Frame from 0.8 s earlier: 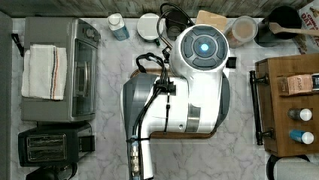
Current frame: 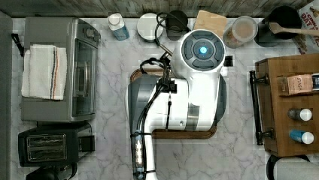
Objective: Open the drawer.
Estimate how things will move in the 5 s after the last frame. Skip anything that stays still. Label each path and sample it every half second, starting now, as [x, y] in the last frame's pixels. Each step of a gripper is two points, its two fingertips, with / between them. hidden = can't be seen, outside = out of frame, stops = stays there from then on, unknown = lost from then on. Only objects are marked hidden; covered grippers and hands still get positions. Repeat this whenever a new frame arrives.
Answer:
gripper: [192, 84]/[171, 67] [196, 101]/[171, 95] [217, 106]/[192, 107] [246, 106]/[222, 106] [254, 108]/[230, 108] [261, 109]/[238, 113] [264, 110]/[242, 113] [265, 103]/[243, 105] [261, 103]/[240, 105] [260, 106]/[240, 108] [260, 112]/[241, 115]

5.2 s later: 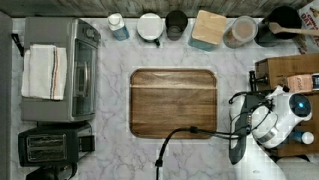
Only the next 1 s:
wooden drawer with black handle: [282, 105] [277, 105] [256, 107]
gripper: [260, 112]/[240, 114] [257, 114]/[237, 116] [236, 118]/[216, 121]

